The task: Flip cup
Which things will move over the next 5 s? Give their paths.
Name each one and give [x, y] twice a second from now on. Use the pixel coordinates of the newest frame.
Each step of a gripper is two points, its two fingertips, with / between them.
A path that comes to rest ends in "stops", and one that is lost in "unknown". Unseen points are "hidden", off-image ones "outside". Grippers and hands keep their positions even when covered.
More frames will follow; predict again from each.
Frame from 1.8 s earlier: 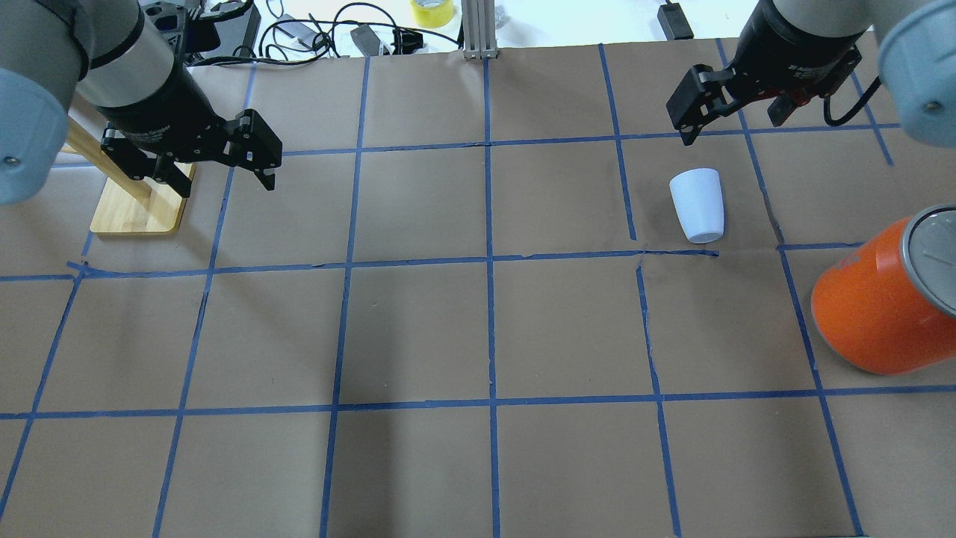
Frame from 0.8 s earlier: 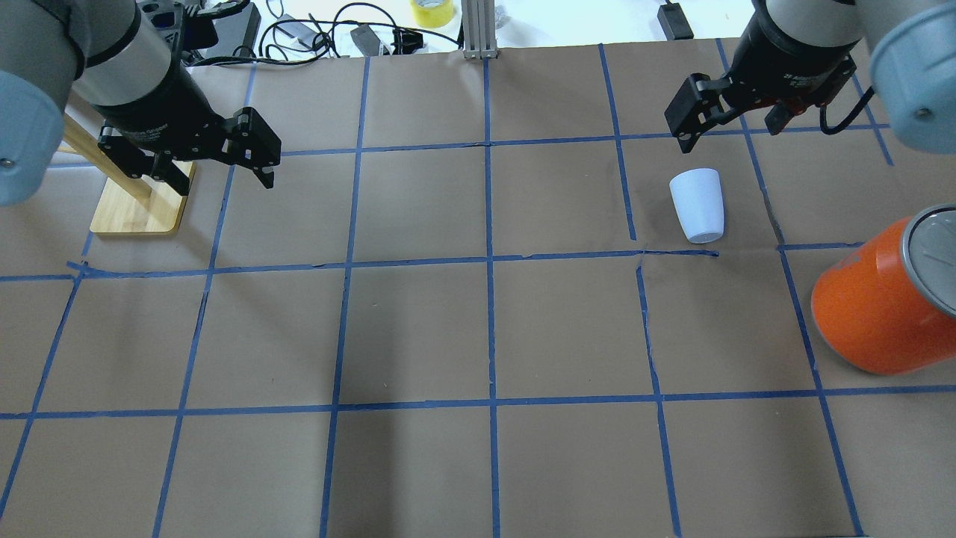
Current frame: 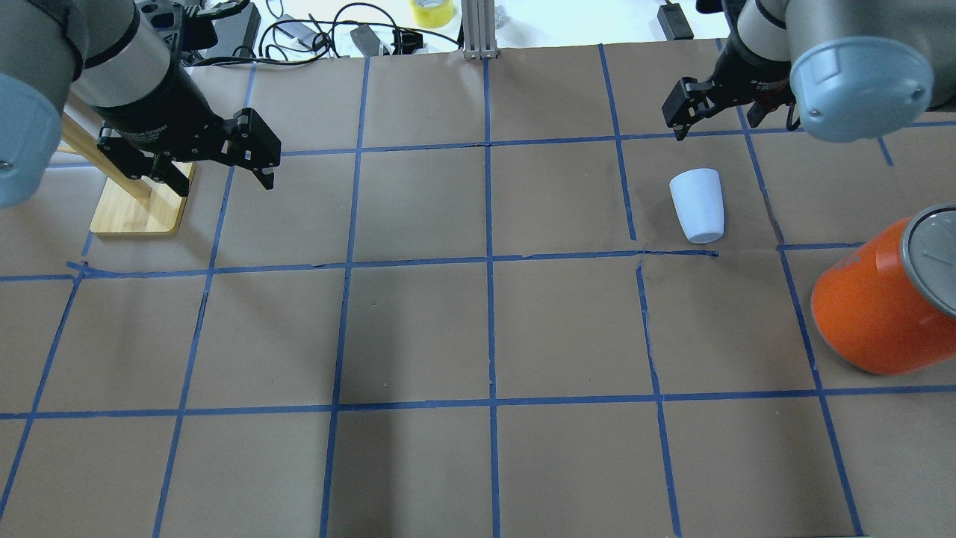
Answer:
pale blue cup: [698, 205] [698, 205] [698, 205] [698, 205] [698, 205] [698, 205] [698, 205] [697, 205] [672, 194] [618, 194] [554, 203]
robot's left gripper: [191, 190]/[269, 183] [191, 191]/[269, 184] [194, 197]/[271, 189] [193, 198]/[270, 191] [193, 199]/[270, 192] [194, 200]/[271, 193] [192, 199]/[269, 192] [191, 195]/[268, 187] [187, 187]/[264, 180] [173, 184]/[251, 175] [145, 181]/[224, 174]
robot's right gripper: [681, 132]/[746, 121] [677, 146]/[734, 137] [675, 165]/[727, 158] [672, 180]/[723, 174] [670, 191]/[720, 184] [667, 195]/[716, 188] [666, 199]/[715, 192] [676, 200]/[703, 196] [673, 185]/[688, 182] [605, 182]/[618, 175] [517, 207]/[525, 194]

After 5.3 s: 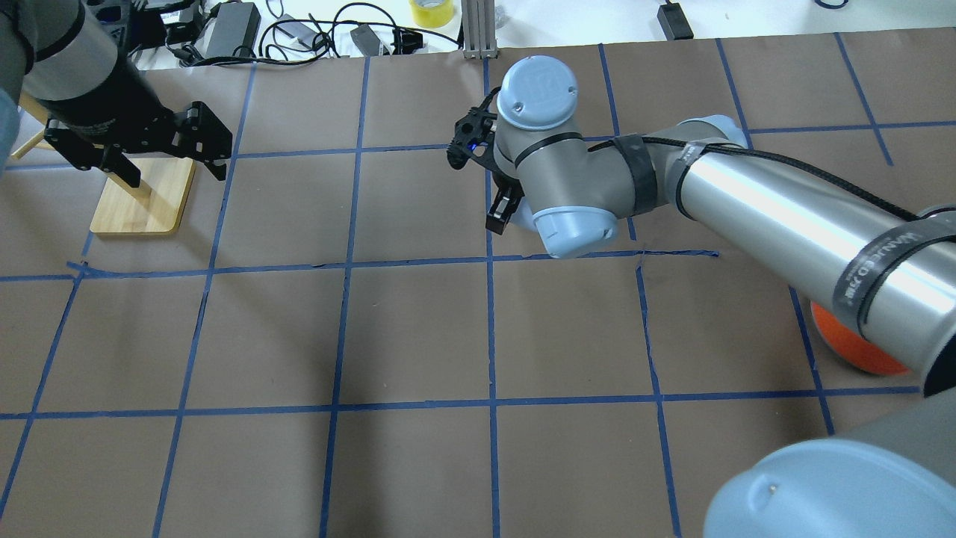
pale blue cup: [532, 205] [477, 223] [464, 232] stops
robot's left gripper: [130, 182]/[209, 173] [121, 186]/[200, 177] [116, 188]/[195, 180] [104, 198]/[187, 191] [109, 206]/[189, 200] [116, 203]/[194, 199] [147, 197]/[220, 191] [245, 185]/[306, 175] [333, 197]/[384, 184] [386, 219]/[432, 204] [412, 225]/[457, 208]
robot's right gripper: [482, 217]/[486, 203] [453, 236]/[453, 222] [448, 245]/[448, 231] [447, 253]/[447, 229] [445, 262]/[447, 214] [444, 250]/[446, 200] [466, 211]/[475, 156] [532, 148]/[556, 92] [601, 96]/[641, 39] [633, 95]/[691, 52] [717, 132]/[792, 105]

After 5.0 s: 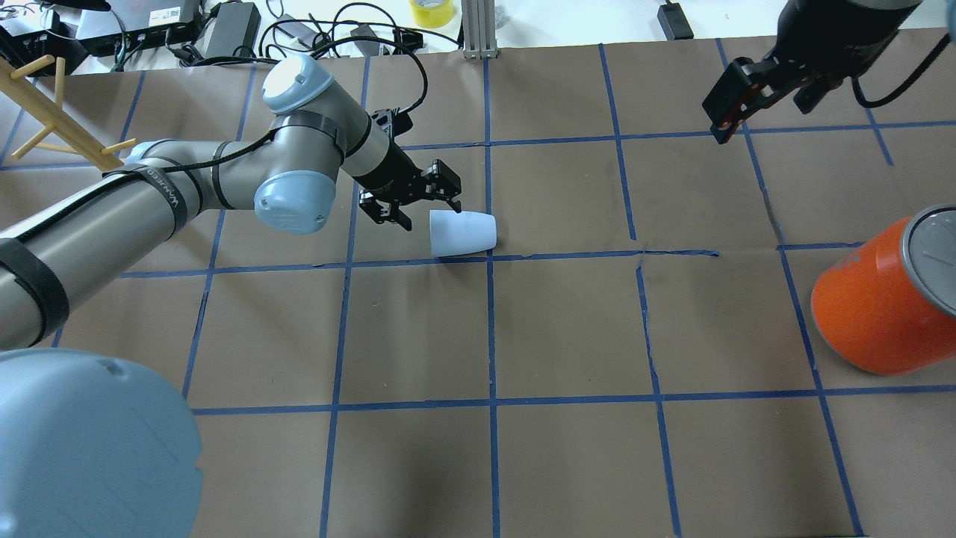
pale blue cup: [462, 233] [462, 233] [458, 233] [441, 220] [398, 196] [342, 161] [292, 152] [277, 166] [277, 174] stops
robot's left gripper: [411, 225]/[457, 208] [430, 233]/[473, 217] [450, 234]/[475, 223] [445, 202]/[454, 198] [418, 188]/[421, 186] [362, 140]/[365, 140] [302, 141]/[305, 141] [291, 155]/[294, 155] [295, 166]/[299, 166] [280, 162]/[309, 161] [229, 134]/[292, 129]
robot's right gripper: [716, 131]/[790, 103] [735, 145]/[824, 137] [705, 145]/[793, 140] [681, 151]/[766, 141] [680, 150]/[763, 132] [679, 127]/[760, 111] [694, 122]/[777, 108] stops

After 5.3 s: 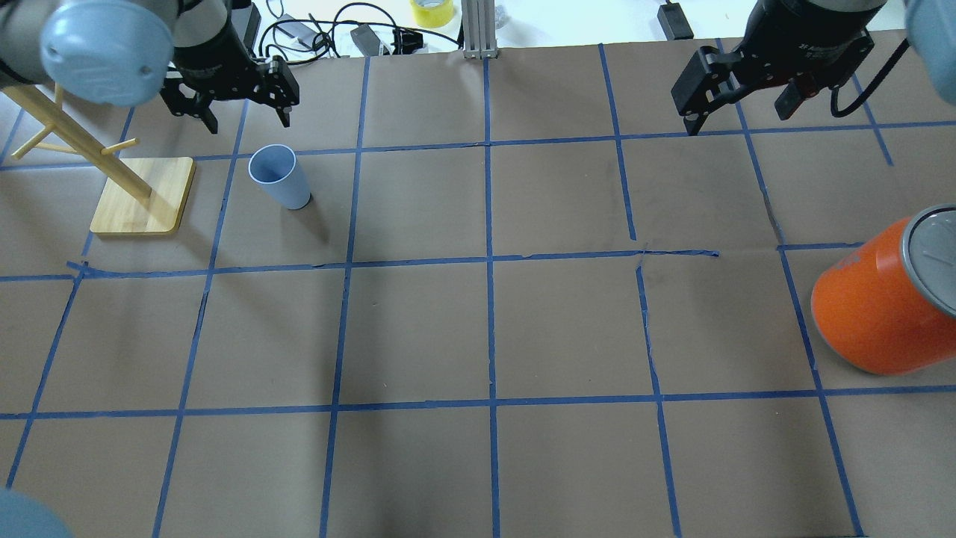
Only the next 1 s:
robot's left gripper: [197, 127]/[269, 117] [202, 176]/[279, 164] [198, 171]/[275, 163]

